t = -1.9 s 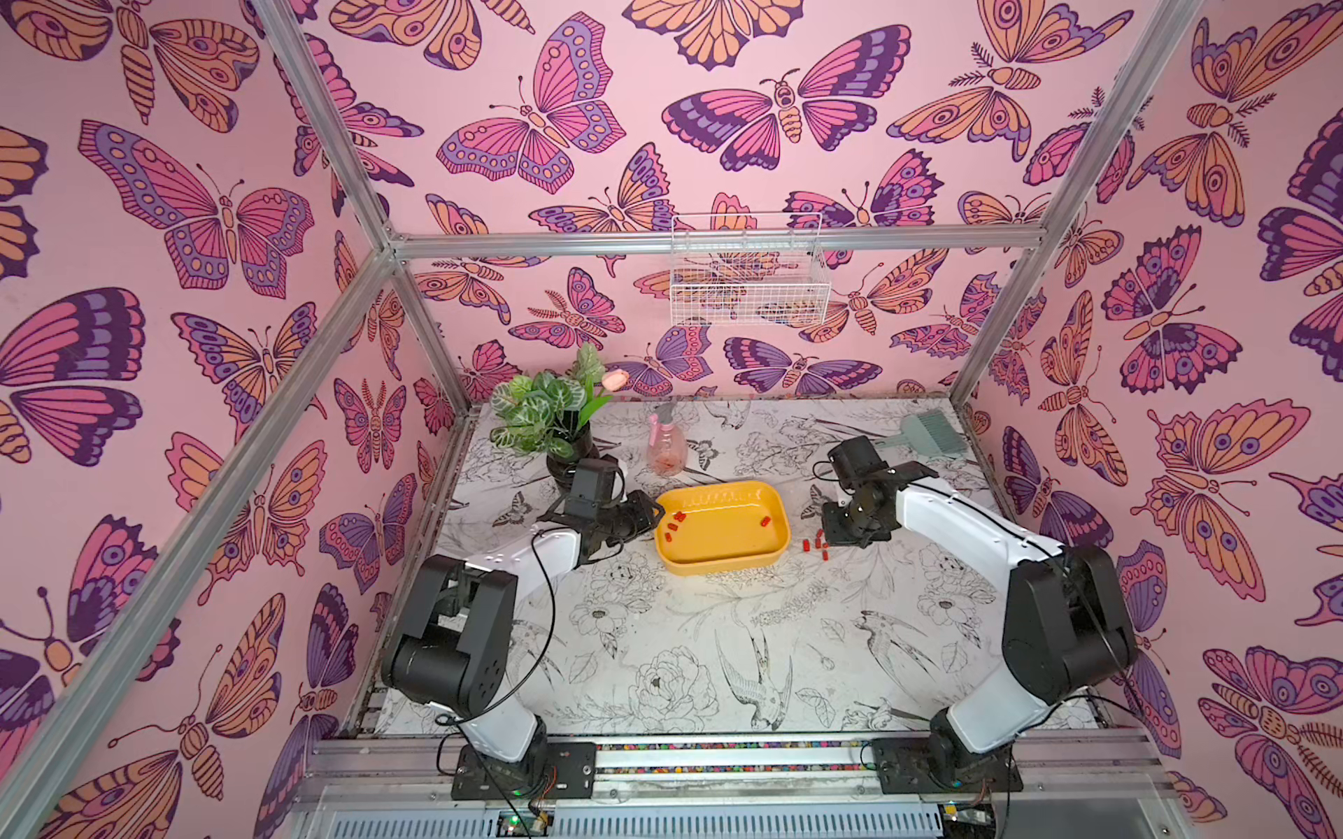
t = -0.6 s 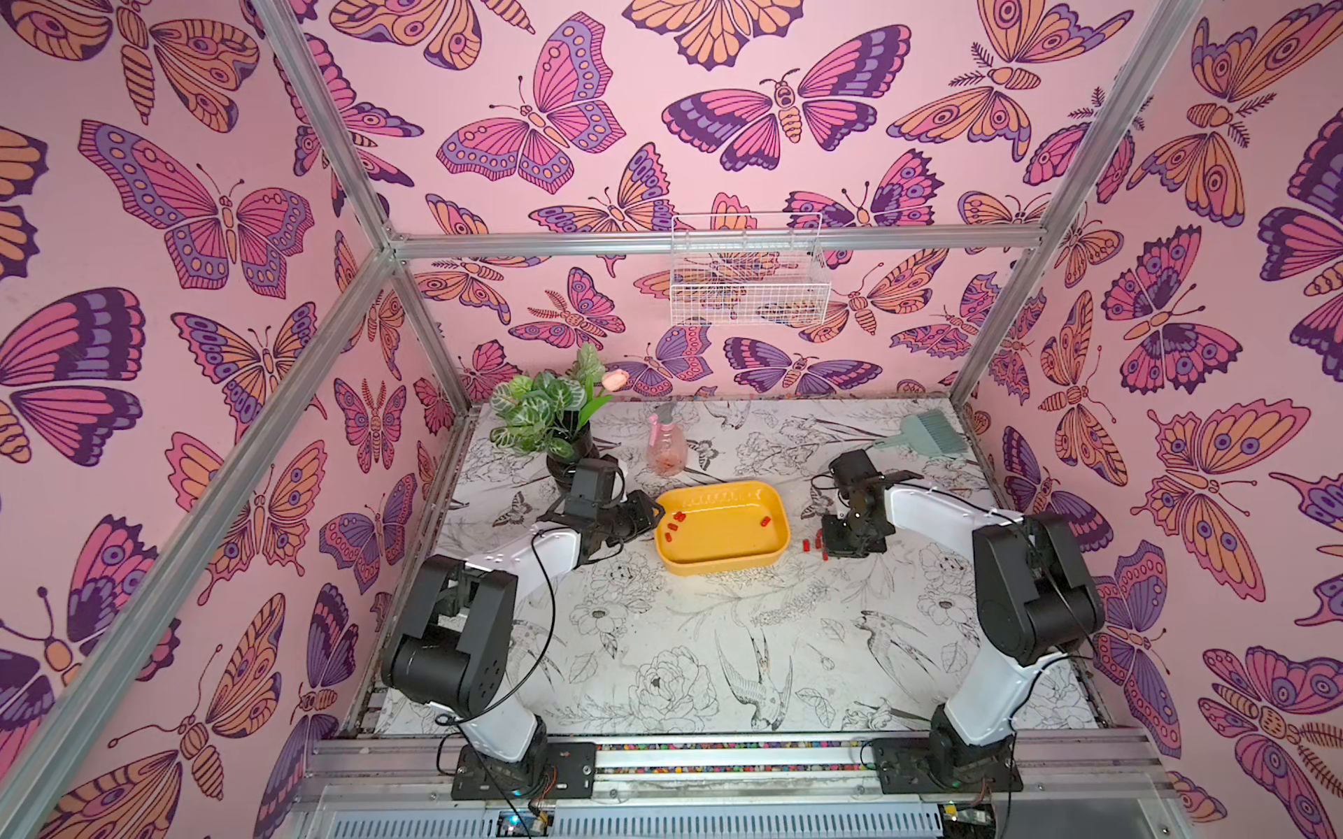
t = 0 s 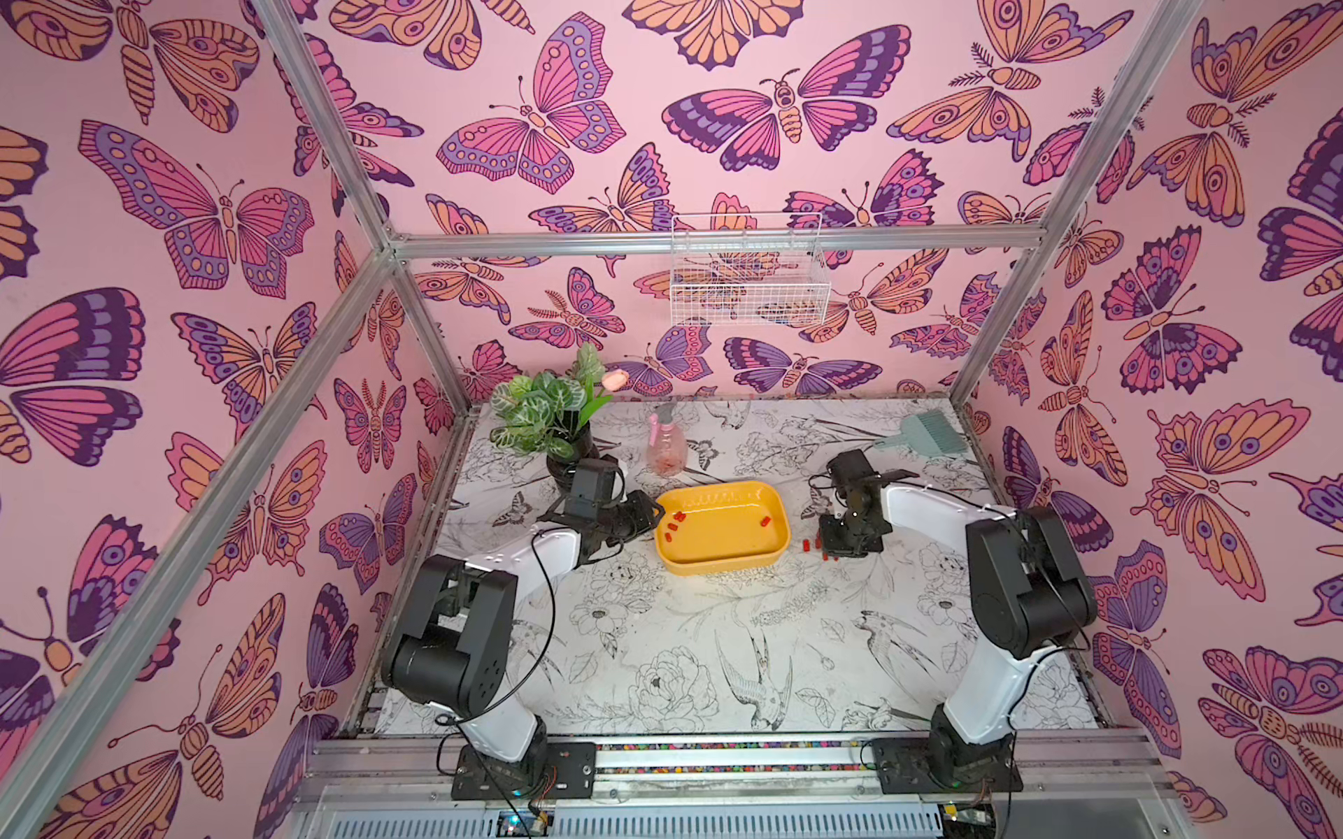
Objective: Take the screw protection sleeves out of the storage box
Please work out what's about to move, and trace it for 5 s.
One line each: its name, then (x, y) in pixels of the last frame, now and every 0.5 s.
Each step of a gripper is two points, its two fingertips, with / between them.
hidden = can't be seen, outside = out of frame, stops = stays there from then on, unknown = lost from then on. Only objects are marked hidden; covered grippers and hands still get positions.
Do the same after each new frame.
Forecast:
robot's right gripper: (830, 553)/(838, 553) (830, 552)/(838, 553) (828, 546)/(841, 547) (829, 527)/(845, 527) (762, 500)/(777, 500) (702, 506)/(715, 507) (681, 505)/(689, 506) (680, 516)/(688, 517) stops

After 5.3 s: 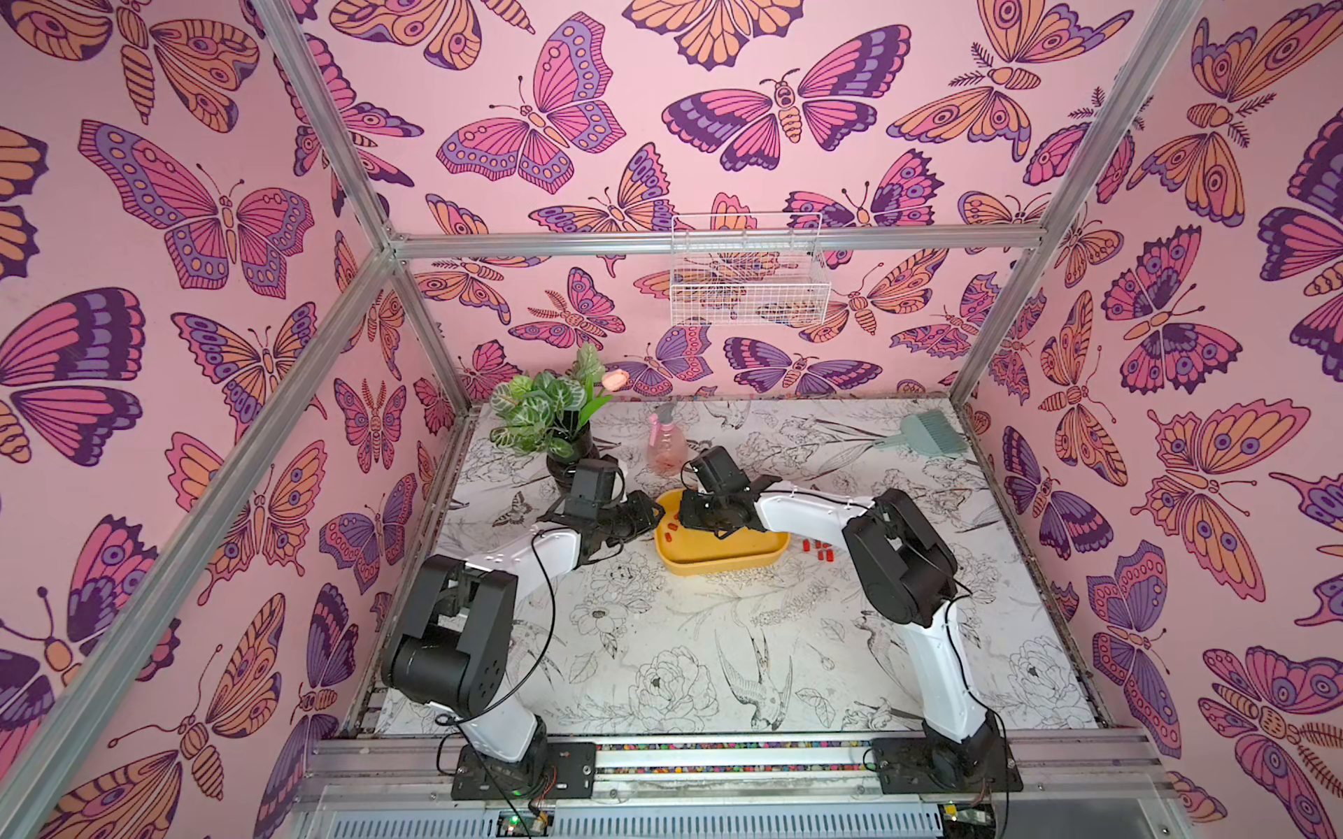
robot's right gripper: (678, 516)/(687, 517) (675, 515)/(684, 516) (677, 515)/(684, 516) (685, 516)/(688, 516) (690, 515)/(690, 515) (690, 513)/(696, 514) (689, 514)/(699, 516) (686, 512)/(695, 513) (691, 514)/(692, 514) (702, 500)/(702, 500) (769, 497)/(769, 497)

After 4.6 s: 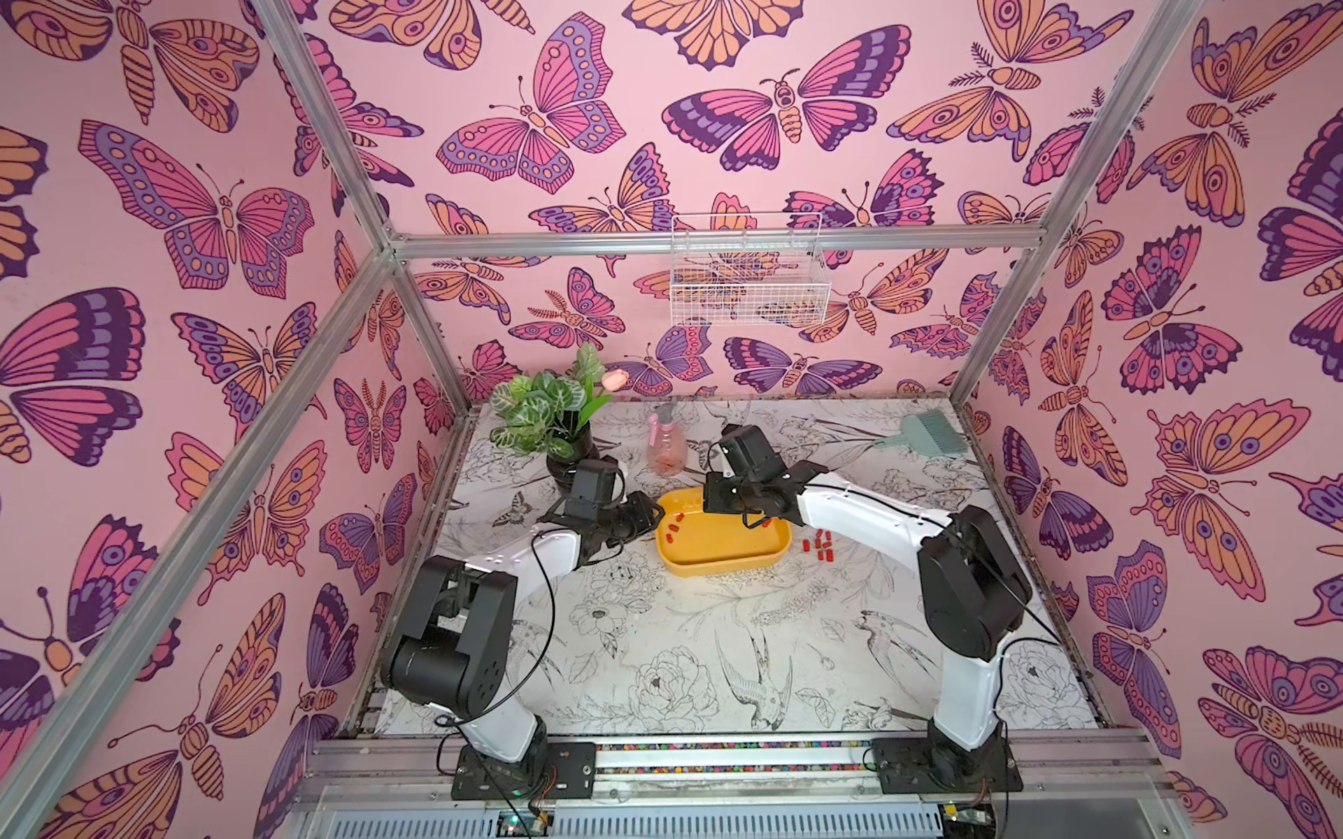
robot's right gripper: (706, 496)/(707, 496) (783, 498)/(784, 498) (825, 508)/(826, 508) (837, 530)/(838, 530) (839, 543)/(840, 543) (839, 548)/(840, 549) (835, 548)/(841, 549) (839, 523)/(851, 524) (801, 502)/(814, 500) (733, 509)/(744, 507) (692, 508)/(703, 507)

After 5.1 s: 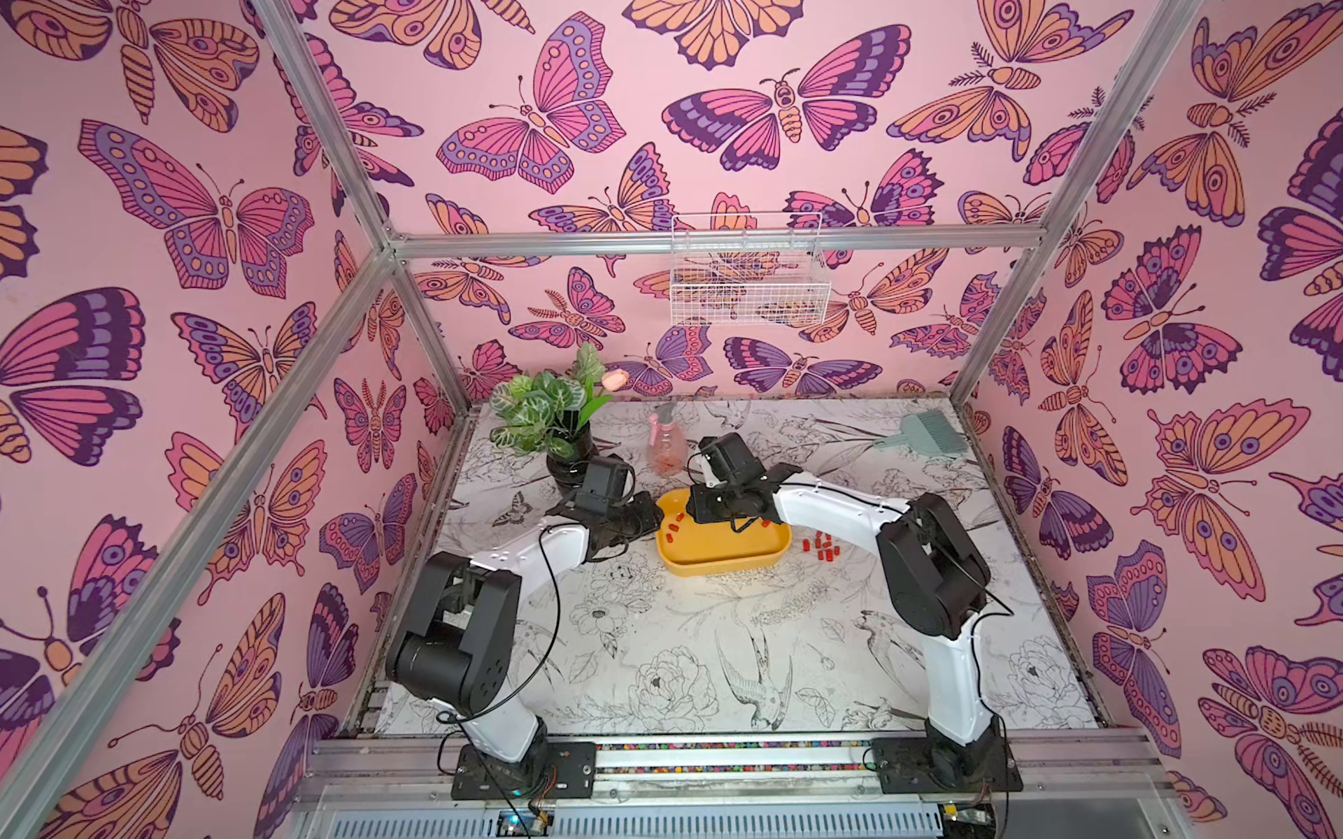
robot's right gripper: (686, 509)/(697, 508) (676, 514)/(687, 513) (676, 518)/(688, 518) (674, 516)/(686, 517) (675, 514)/(683, 515) (677, 514)/(680, 515) (689, 516)/(690, 516) (711, 500)/(712, 500) (774, 498)/(775, 498) (825, 501)/(827, 501) (848, 518)/(850, 518)

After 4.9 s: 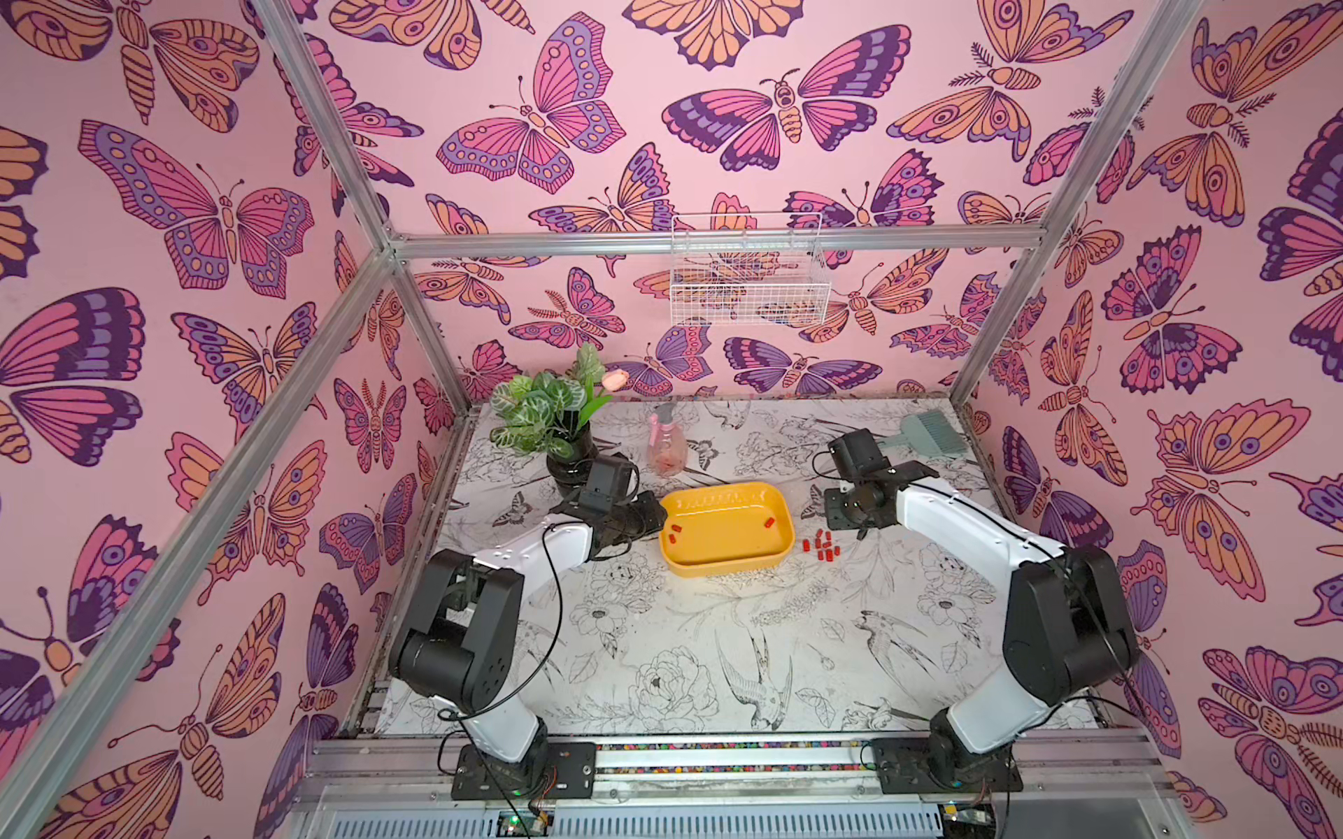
robot's right gripper: (844, 515)/(846, 515) (844, 529)/(846, 529) (836, 531)/(838, 531) (833, 529)/(835, 529) (833, 531)/(836, 531) (832, 531)/(838, 531) (836, 520)/(847, 520) (832, 491)/(847, 491) (751, 499)/(765, 498) (691, 519)/(702, 518) (683, 536)/(692, 534)

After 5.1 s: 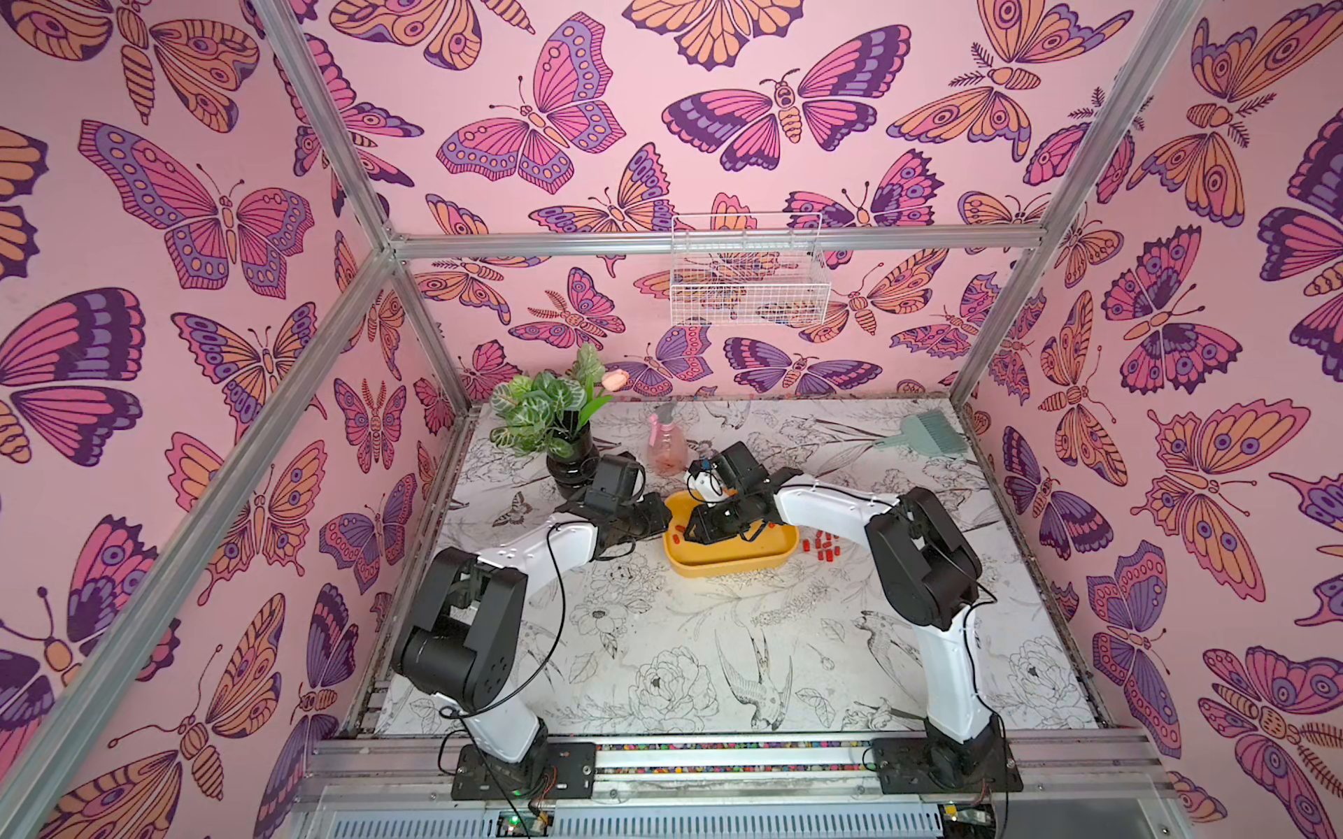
robot's right gripper: (684, 537)/(693, 535) (686, 535)/(697, 531) (673, 533)/(684, 529) (675, 530)/(687, 526) (673, 526)/(682, 523) (673, 524)/(676, 523) (683, 530)/(684, 530) (704, 517)/(705, 516) (746, 505)/(747, 505) (803, 500)/(805, 500) (833, 511)/(836, 511)

